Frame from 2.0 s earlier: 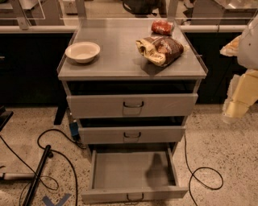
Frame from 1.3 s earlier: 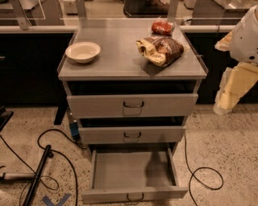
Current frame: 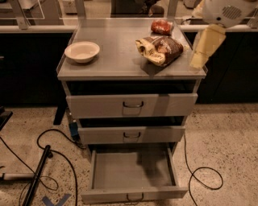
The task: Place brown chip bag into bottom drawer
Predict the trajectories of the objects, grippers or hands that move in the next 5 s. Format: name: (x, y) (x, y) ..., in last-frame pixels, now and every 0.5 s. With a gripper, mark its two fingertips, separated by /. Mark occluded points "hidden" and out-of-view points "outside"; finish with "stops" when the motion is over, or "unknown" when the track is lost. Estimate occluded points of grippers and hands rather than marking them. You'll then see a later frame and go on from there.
robot gripper with yellow fingers: (194, 70)/(192, 61) (173, 48)/(172, 41) (166, 39)/(165, 33) (165, 37)/(165, 32) (160, 50)/(160, 42) (154, 60)/(155, 50) (151, 63)/(153, 52) (150, 62)/(152, 53) (151, 59)/(152, 54) (151, 58)/(152, 54) (151, 56)/(152, 53)

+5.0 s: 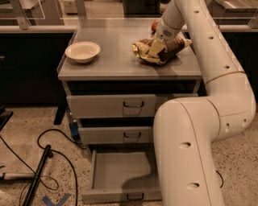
brown chip bag: (161, 50) (165, 48) (175, 43) (180, 41) (185, 39) (185, 43) (176, 58) (173, 109) (169, 133) (168, 144) (165, 151)
robot gripper with yellow fingers: (151, 56)/(152, 53) (156, 52)/(156, 49) (169, 41)/(168, 38) (176, 35)/(175, 32) (183, 30)/(182, 27) (185, 31)/(184, 27) (179, 44)/(179, 39) (174, 97)/(174, 93) (169, 121)/(170, 117) (167, 133)/(168, 129) (164, 141)/(165, 138)

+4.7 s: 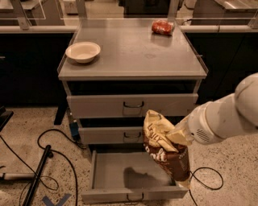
brown chip bag: (167, 148) (165, 153) (163, 154) (161, 153) (160, 152) (158, 183) (154, 193) (150, 191) (149, 178) (150, 158) (149, 153)
robot gripper with yellow fingers: (166, 136)/(166, 133) (163, 144)/(164, 140) (161, 146)/(162, 143) (161, 146)/(161, 143) (160, 146)/(160, 142) (158, 177)/(158, 173) (154, 188)/(154, 184) (148, 187)/(148, 183) (146, 172)/(146, 169) (145, 152)/(146, 148) (145, 147)/(146, 139)

